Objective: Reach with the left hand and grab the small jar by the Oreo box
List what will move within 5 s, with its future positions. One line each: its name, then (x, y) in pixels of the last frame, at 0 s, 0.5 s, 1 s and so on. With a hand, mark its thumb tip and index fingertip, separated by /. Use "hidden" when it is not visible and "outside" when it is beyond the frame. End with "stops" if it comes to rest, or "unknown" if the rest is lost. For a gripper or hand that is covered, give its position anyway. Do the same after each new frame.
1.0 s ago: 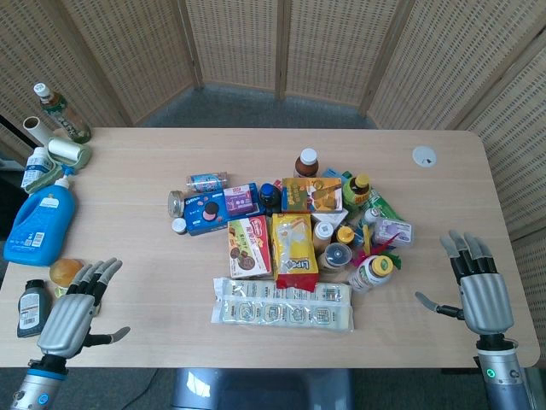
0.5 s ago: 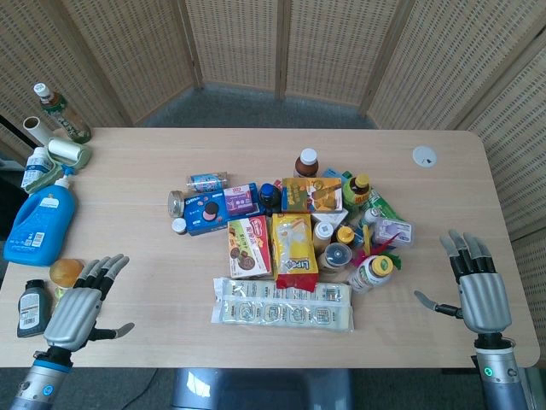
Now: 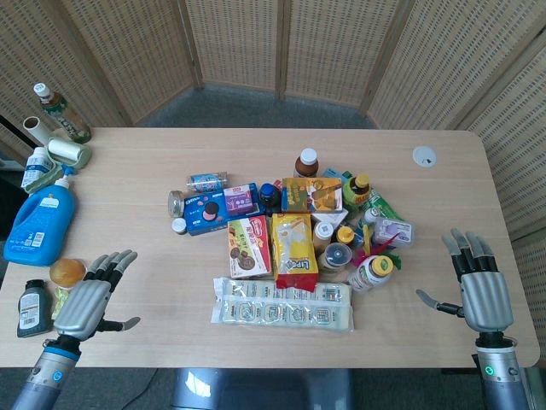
small clear round jar: (176, 203) (176, 203) (176, 203) (176, 203) (176, 203) (176, 203) (176, 203) (176, 203) (172, 201) (164, 195) (162, 182)
left robot hand: (139, 319)/(136, 254) (149, 331)/(153, 266) (167, 333)/(179, 270) (166, 308)/(174, 247) (154, 267)/(155, 211) (158, 236)/(154, 185) (177, 230)/(171, 183) (182, 224)/(175, 180) (177, 219)/(168, 191) (169, 213)/(160, 183) (168, 201)/(160, 169)
right robot hand: (417, 291)/(443, 236) (415, 291)/(441, 235) (420, 292)/(447, 236) (420, 291)/(447, 235) (422, 289)/(449, 235) (427, 288)/(455, 233) (436, 290)/(467, 236) (444, 291)/(478, 239) (443, 291)/(477, 239) (439, 291)/(473, 238) (435, 291)/(468, 238)

